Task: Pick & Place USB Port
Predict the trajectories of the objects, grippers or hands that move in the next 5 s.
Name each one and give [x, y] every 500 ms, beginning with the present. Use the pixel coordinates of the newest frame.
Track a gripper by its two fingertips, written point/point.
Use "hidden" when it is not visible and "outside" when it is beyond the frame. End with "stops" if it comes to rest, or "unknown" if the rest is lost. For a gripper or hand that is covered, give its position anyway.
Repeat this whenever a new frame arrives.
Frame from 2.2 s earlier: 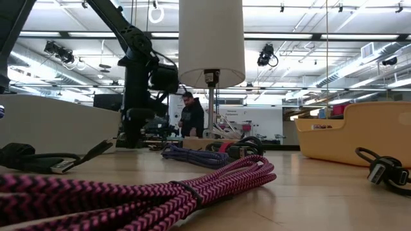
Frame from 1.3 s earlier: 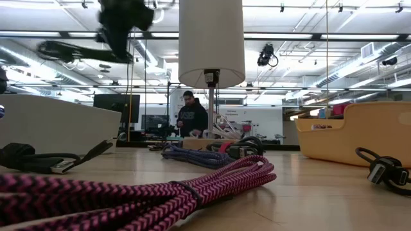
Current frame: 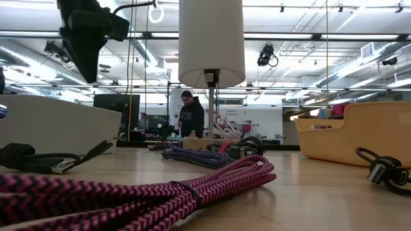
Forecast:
small black USB cable: [159, 147] [159, 147] [159, 147] [159, 147] [159, 147] [159, 147] [157, 143] [137, 92] [112, 29] hidden hidden
robot's left gripper: [92, 82]/[94, 81] [116, 90]/[120, 89] [146, 107]/[151, 106] [154, 136]/[161, 134] [156, 136]/[167, 135] [156, 150]/[166, 150] [162, 147]/[163, 147] [160, 98]/[160, 98] [133, 11]/[133, 10] outside outside

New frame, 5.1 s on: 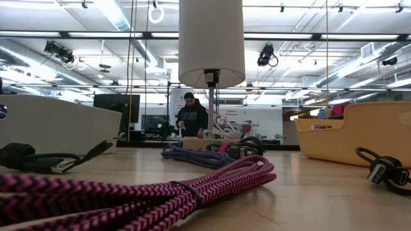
small black USB cable: hidden hidden [235, 2] [270, 27] [329, 68] [376, 101] hidden hidden hidden hidden hidden
robot's right gripper: outside outside outside [301, 32]/[302, 32] [344, 84]/[344, 84] [360, 113]/[363, 115] [315, 90]/[325, 96] [280, 86]/[291, 90] [257, 118]/[268, 123] [251, 138]/[263, 141] [248, 143]/[258, 146]

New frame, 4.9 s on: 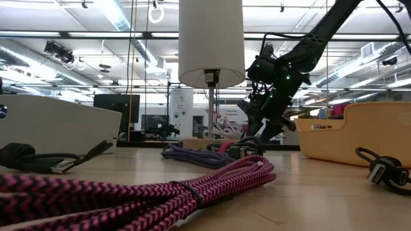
thin black cable bundle: hidden hidden [258, 114] [300, 95] [348, 82] [374, 83] [374, 92] hidden hidden hidden hidden
robot's right gripper: [247, 141]/[258, 145] [252, 146]/[253, 146] [259, 128]/[259, 128] [312, 85]/[312, 85] [394, 54]/[394, 54] [396, 70]/[396, 70] [393, 75]/[395, 75] [377, 59]/[378, 67] outside/[350, 2] [269, 90]/[272, 101] [252, 112]/[257, 121]

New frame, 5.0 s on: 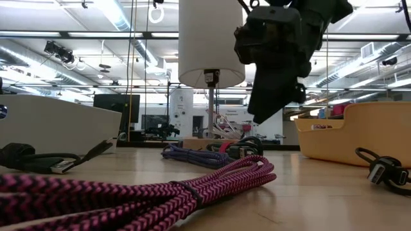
black cable with red strap: [236, 150] [236, 150] [236, 150] [228, 150] [249, 113] [318, 83] [362, 92] hidden hidden hidden hidden
robot's right gripper: [252, 112]/[257, 121] [245, 123]/[252, 130] [237, 131]/[246, 138] [239, 143]/[243, 146] [253, 113]/[253, 113] [343, 68]/[343, 68] [374, 86]/[374, 86] [377, 95]/[380, 94] [366, 96]/[373, 93] [330, 82]/[333, 87] [393, 2]/[382, 26]

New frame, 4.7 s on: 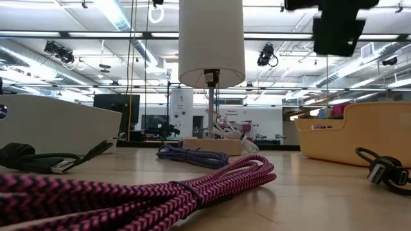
purple braided cable: [193, 157] [193, 157] [193, 157] [193, 157] [193, 157] [189, 153] [175, 129] [118, 99] [61, 69] [55, 84] hidden
robot's left gripper: outside outside [182, 60]/[180, 60] [188, 102]/[183, 104] [191, 140]/[178, 151] [179, 165]/[175, 168] [182, 128]/[181, 128] [117, 48]/[117, 47] [71, 58]/[72, 59] [75, 91]/[76, 91] [70, 94]/[76, 94]
robot's right gripper: [328, 37]/[325, 51] outside/[406, 4] outside outside outside outside outside outside outside stops

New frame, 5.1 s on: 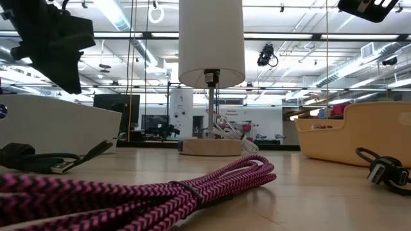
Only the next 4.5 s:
black USB cable with black strap: [48, 158] [48, 158] [48, 158] [48, 158] [47, 158] [56, 154] [122, 96] [161, 55] [173, 32] [186, 10]
robot's left gripper: [74, 92]/[79, 93] [90, 40]/[83, 28] [13, 102]/outside [26, 128]/outside [28, 158]/outside [24, 166]/[20, 167] [82, 115]/[79, 115] [200, 6]/[200, 5] outside outside

